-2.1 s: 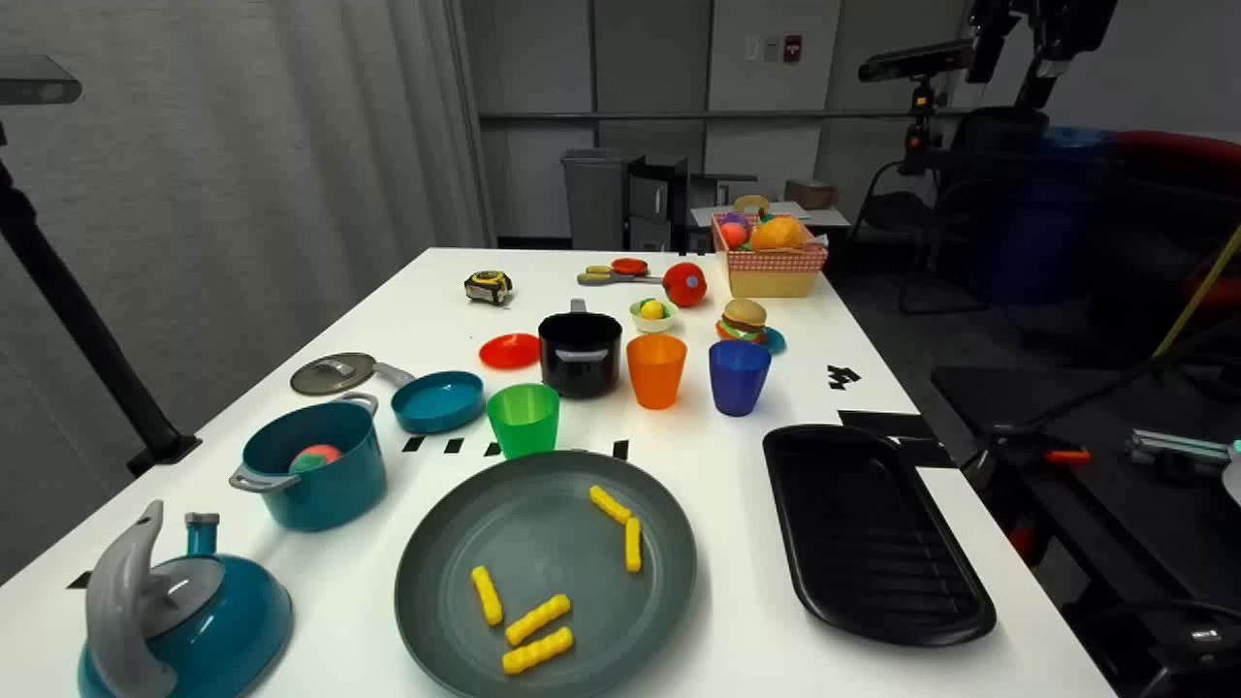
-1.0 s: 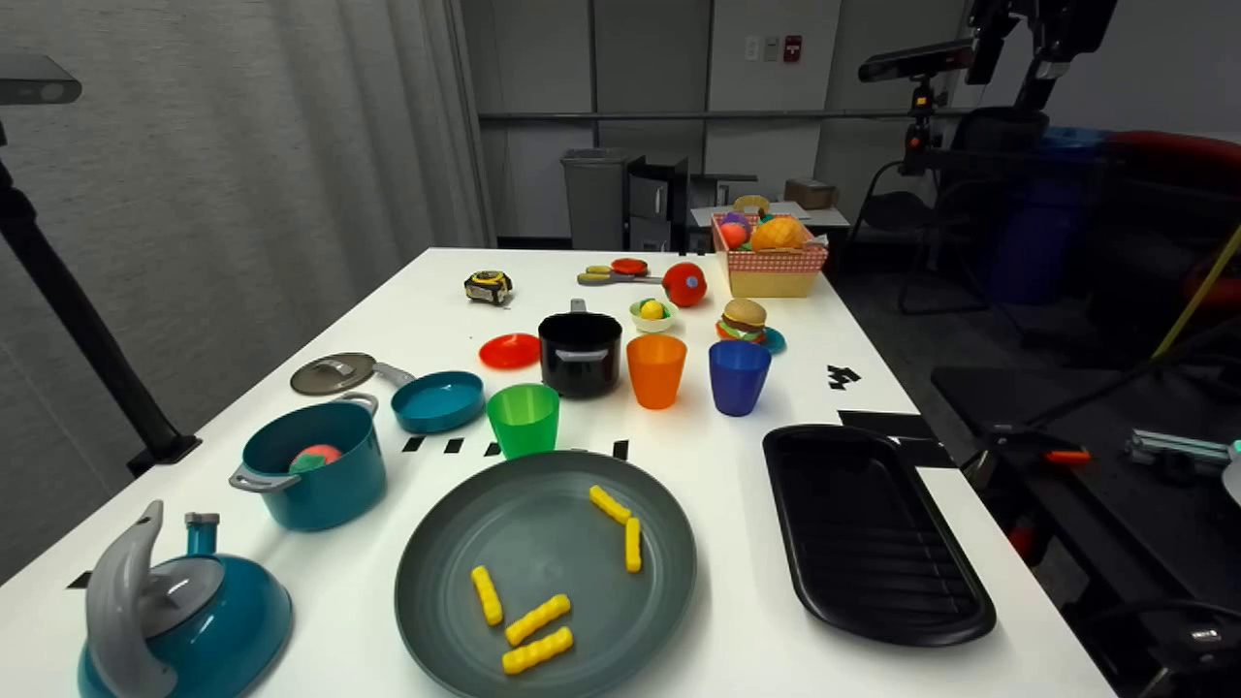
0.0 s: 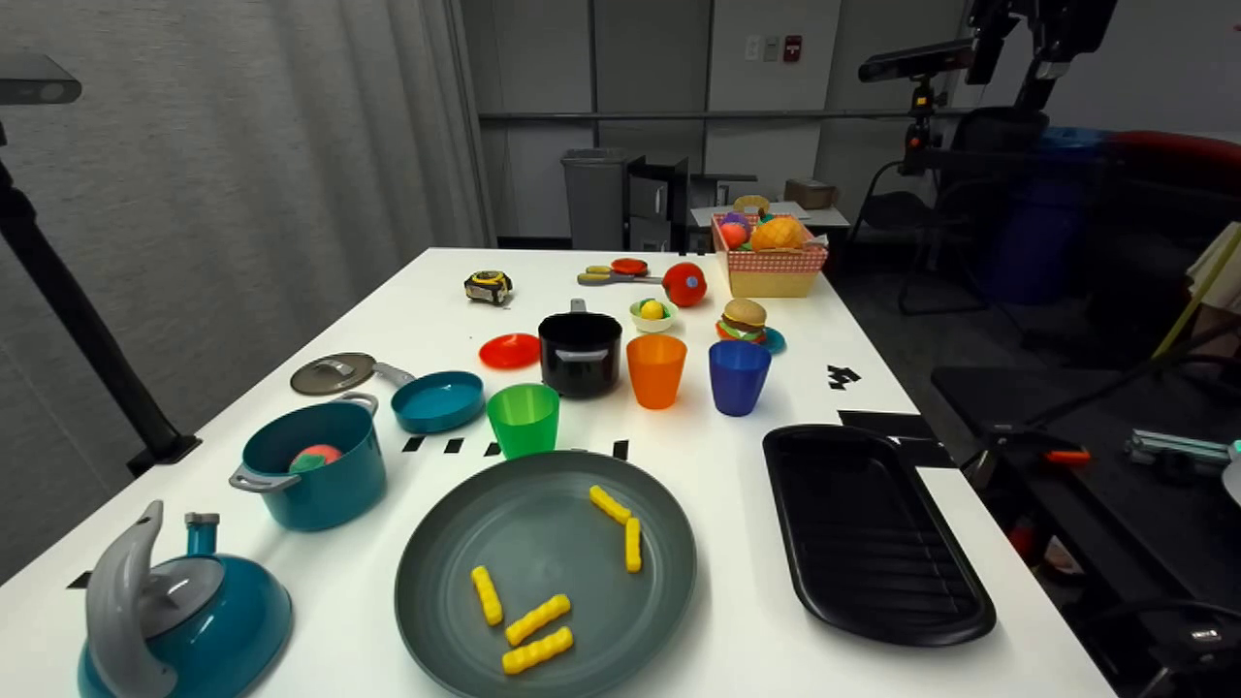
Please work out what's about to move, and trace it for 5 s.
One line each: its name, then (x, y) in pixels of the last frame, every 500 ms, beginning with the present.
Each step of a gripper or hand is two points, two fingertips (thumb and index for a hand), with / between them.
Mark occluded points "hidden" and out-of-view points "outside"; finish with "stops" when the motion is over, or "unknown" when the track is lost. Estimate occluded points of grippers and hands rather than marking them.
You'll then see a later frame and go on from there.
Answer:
white VR controller: hidden (1175, 72) (1198, 49) (1192, 49) (1158, 74) (1130, 93) hidden (1178, 99) (1156, 107) (1171, 109) (1186, 111)
human hand: outside (1115, 66)/(1129, 91) (1148, 39)/(1156, 66) (1144, 38)/(1151, 65) (1105, 63)/(1115, 90) (1103, 71)/(1115, 99) (1188, 41)/(1201, 73) (1129, 88)/(1139, 115) (1102, 102)/(1111, 129) (1119, 108)/(1127, 131) (1135, 113)/(1142, 133)
gripper: (979, 79)/(1025, 104) (922, 103)/(966, 129) (837, 148)/(877, 178) (825, 159)/(865, 191) (811, 191)/(843, 230) (732, 252)/(735, 306) (717, 259)/(715, 313) (708, 298)/(690, 358) (641, 365)/(593, 436) (608, 403)/(546, 485) (609, 402)/(547, 484)

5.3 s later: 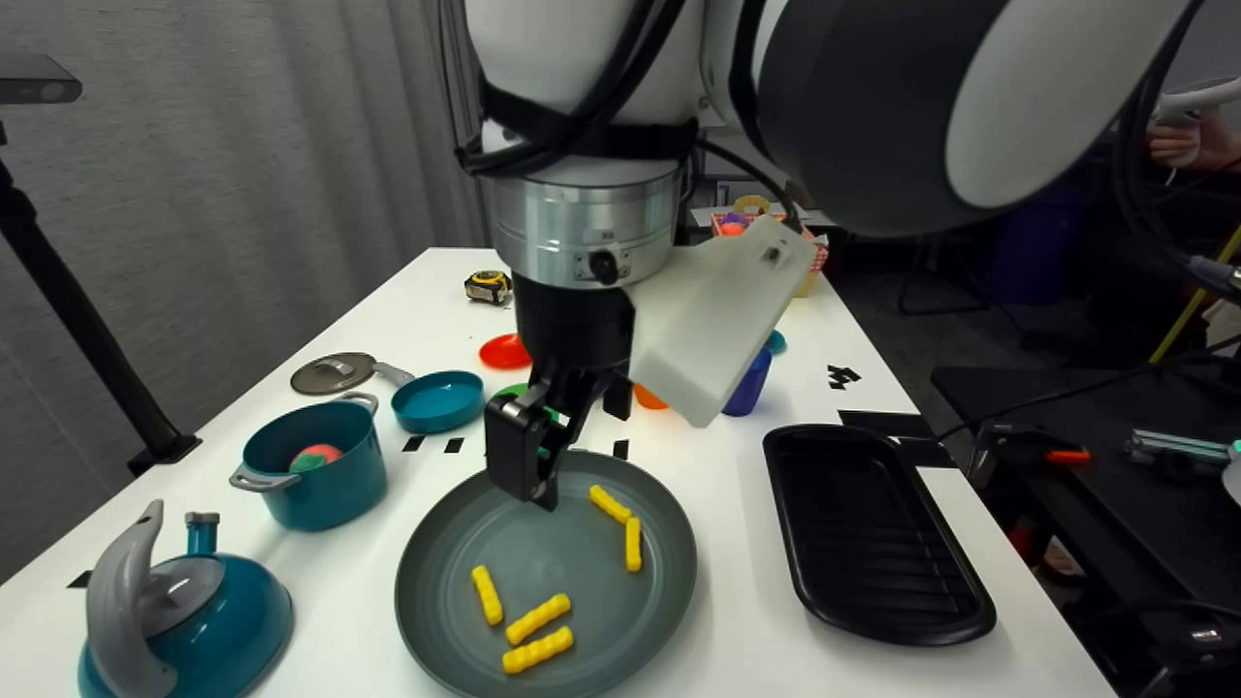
yellow toy fry: (487, 595) (487, 595) (487, 595) (487, 595) (487, 595) hidden hidden hidden hidden (482, 519) (481, 455)
white VR controller: (1194, 112) (1156, 131) (1136, 147) (1146, 160) (1151, 168) (1145, 181) (1140, 191) (1140, 186) (1150, 144) (1155, 113) (1150, 105)
human hand: (1144, 116)/(1150, 134) (1126, 128)/(1124, 147) (1115, 140)/(1113, 159) (1118, 153)/(1118, 174) (1122, 169)/(1114, 190) (1117, 185)/(1104, 201) (1113, 200)/(1096, 211) (1113, 200)/(1097, 211) (1119, 152)/(1109, 167) (1120, 115)/(1115, 133) (1114, 105)/(1112, 124)
gripper: (612, 414)/(543, 494) (590, 437)/(510, 506) (552, 470)/(466, 535) (531, 479)/(444, 537) (530, 512)/(439, 574) (530, 531)/(439, 599) (536, 555)/(447, 626) (517, 571)/(454, 621) (492, 572)/(478, 582) (477, 505)/(464, 513) (486, 450)/(474, 456)

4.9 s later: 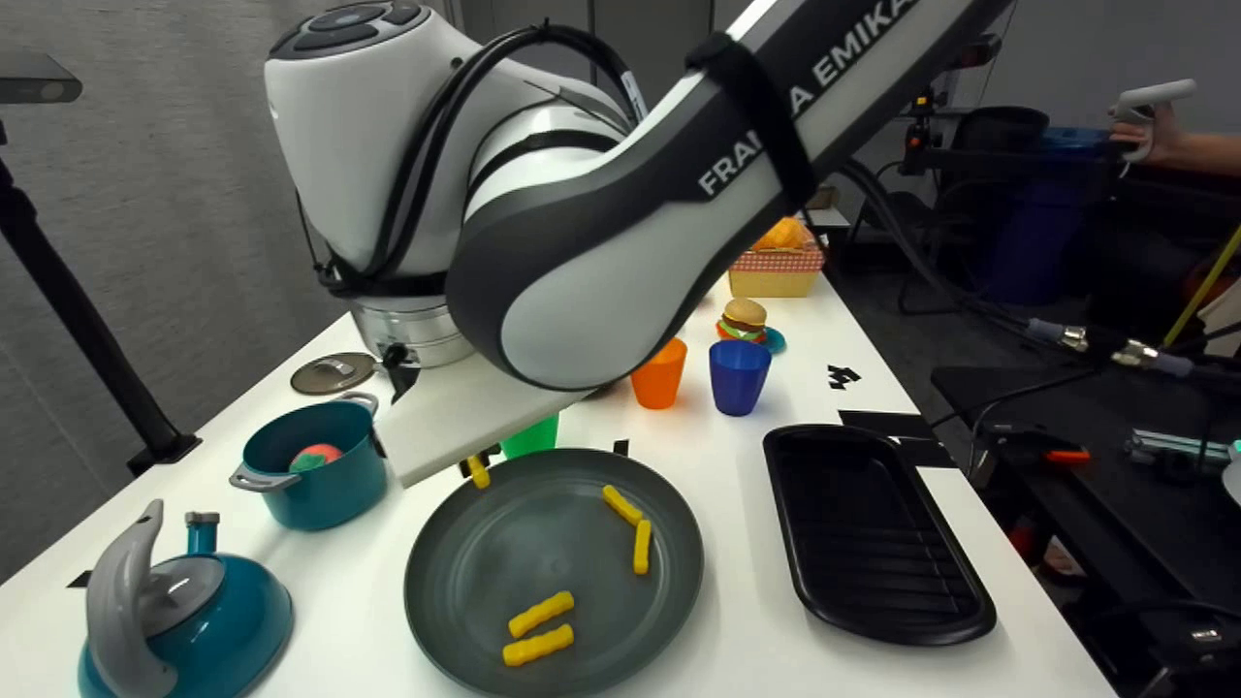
yellow toy fry: (475, 463) (496, 431) (492, 406) (500, 399) (512, 393) hidden hidden hidden hidden hidden hidden
white VR controller: (1150, 109) (1151, 94) (1161, 87) (1158, 97) (1153, 100) (1161, 101) (1171, 101) (1195, 116) (1202, 135) (1205, 149) (1196, 159)
human hand: (1115, 109)/(1111, 128) (1114, 94)/(1114, 112) (1124, 87)/(1122, 106) (1121, 99)/(1121, 116) (1117, 101)/(1117, 118) (1120, 100)/(1125, 120) (1123, 99)/(1134, 122) (1141, 116)/(1152, 139) (1152, 143)/(1161, 163) (1156, 163)/(1171, 180) (1148, 175)/(1166, 189)
gripper: (479, 458)/(466, 465) (503, 427)/(491, 433) (495, 401)/(482, 406) (506, 396)/(494, 401) (520, 392)/(509, 397) (534, 387)/(502, 401) (550, 375)/(476, 407) (531, 407)/(447, 451) (501, 467)/(415, 535) (504, 524)/(434, 622) (529, 534)/(480, 636)

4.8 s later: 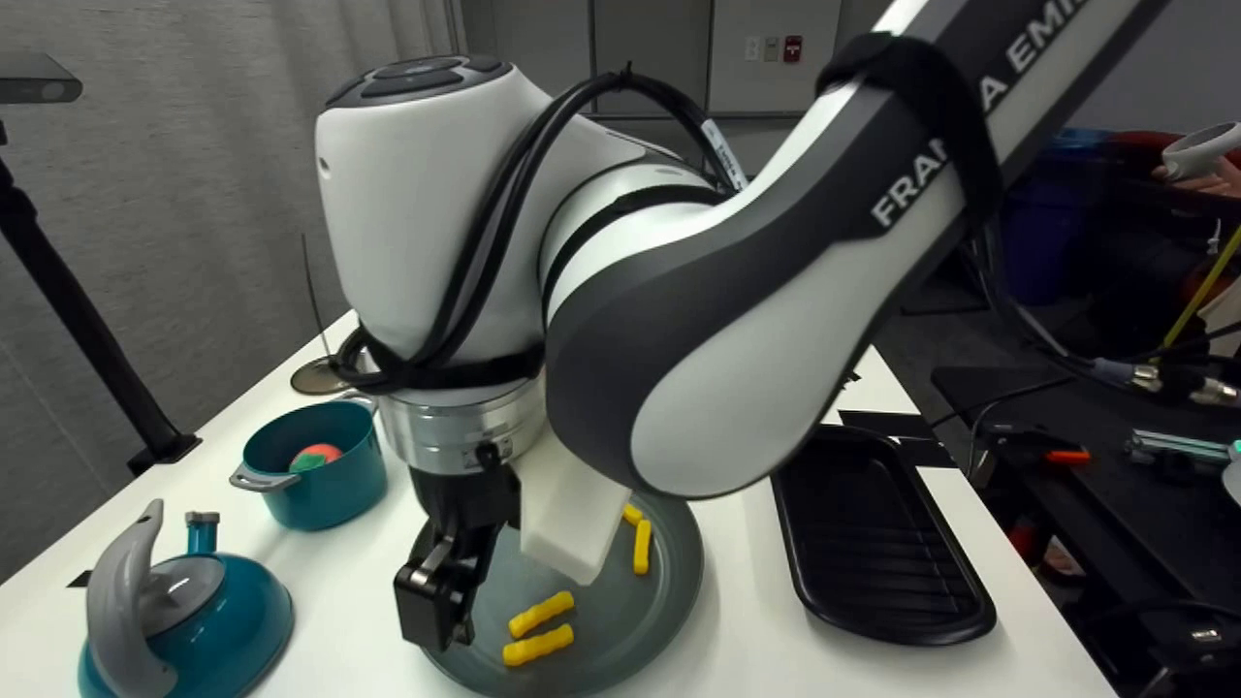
yellow toy fry: (541, 615) (541, 615) (541, 615) (541, 617) (539, 615) (527, 581) (504, 502) (499, 446) (512, 411) (525, 400) (541, 388)
yellow toy fry: (539, 646) (539, 646) (539, 646) (539, 644) (537, 635) (525, 596) (500, 512) (495, 453) (508, 417) (519, 406) (535, 393)
white VR controller: (1202, 155) (1186, 165) (1170, 175) (1158, 182) (1157, 166) (1162, 131) (1171, 101) (1166, 93) (1169, 87) (1166, 89) (1155, 89)
human hand: (1154, 173)/(1175, 186) (1140, 178)/(1152, 193) (1126, 184)/(1129, 199) (1116, 187)/(1114, 204) (1117, 174)/(1119, 192) (1122, 144)/(1128, 162) (1125, 112)/(1132, 130) (1123, 102)/(1129, 118) stops
gripper: (518, 527)/(461, 627) (543, 546)/(505, 651) (543, 555)/(512, 661) (539, 588)/(518, 671) (527, 613)/(519, 647) (519, 579)/(509, 609) (498, 494)/(485, 518) (495, 434)/(479, 454) (510, 402)/(493, 419) (521, 392)/(505, 407) (541, 380)/(526, 394)

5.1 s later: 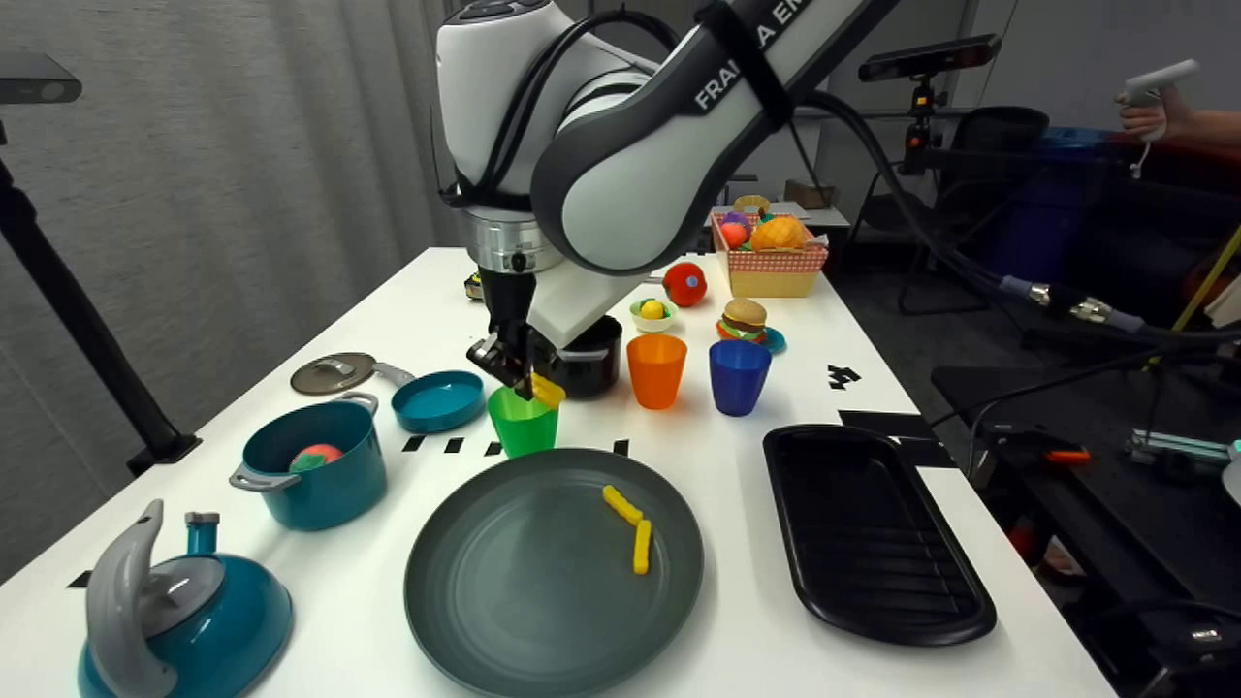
yellow toy fry: (537, 392) (529, 389) (522, 386) (520, 396) (516, 415) hidden hidden hidden hidden hidden hidden
white VR controller: (1154, 89) (1141, 90) (1129, 92) (1126, 97) (1132, 96) (1167, 83) (1196, 94) (1210, 114) (1221, 133) (1217, 143) (1209, 150)
human hand: (1117, 97)/(1123, 112) (1107, 100)/(1111, 115) (1096, 103)/(1101, 117) (1088, 107)/(1097, 123) (1087, 103)/(1100, 119) (1118, 87)/(1132, 107) (1147, 104)/(1161, 120) (1164, 125)/(1179, 140) (1179, 140)/(1196, 157) (1174, 151)/(1190, 168) (1161, 161)/(1175, 177)
gripper: (542, 379)/(527, 392) (537, 375)/(521, 388) (525, 371)/(508, 385) (525, 376)/(507, 392) (539, 365)/(490, 408) (533, 357)/(476, 406) (516, 368)/(455, 422) (544, 414)/(487, 480) (583, 446)/(535, 518) (626, 460)/(586, 532) (638, 468)/(601, 540)

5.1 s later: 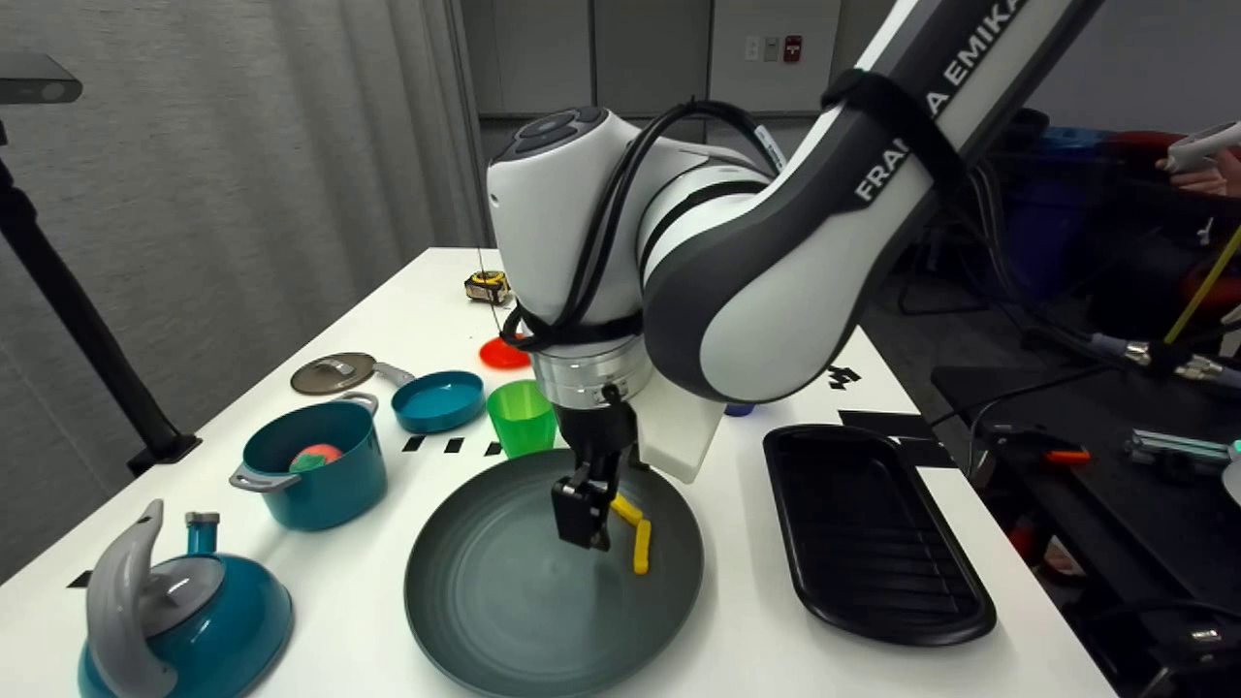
yellow toy fry: (622, 504) (622, 504) (624, 505) (626, 506) (620, 528) (611, 537) (597, 493) (556, 451) (510, 409) stops
white VR controller: (1208, 151) (1197, 158) (1195, 167) (1196, 177) (1196, 177) (1191, 167) (1196, 124) (1186, 110) (1173, 101) stops
human hand: (1160, 163)/(1173, 178) (1148, 171)/(1167, 186) (1151, 180)/(1165, 198) (1160, 192)/(1165, 212) (1158, 192)/(1162, 214) (1147, 178)/(1160, 197) (1151, 134)/(1156, 152) (1140, 118)/(1146, 136) (1127, 107)/(1134, 124) stops
gripper: (638, 468)/(601, 540) (638, 471)/(601, 543) (629, 472)/(589, 542) (631, 477)/(591, 546) (618, 516)/(590, 570) (601, 530)/(592, 544) (594, 490)/(585, 502) (541, 431)/(531, 442) (501, 401)/(489, 411) (504, 402)/(492, 412) (512, 402)/(500, 412)

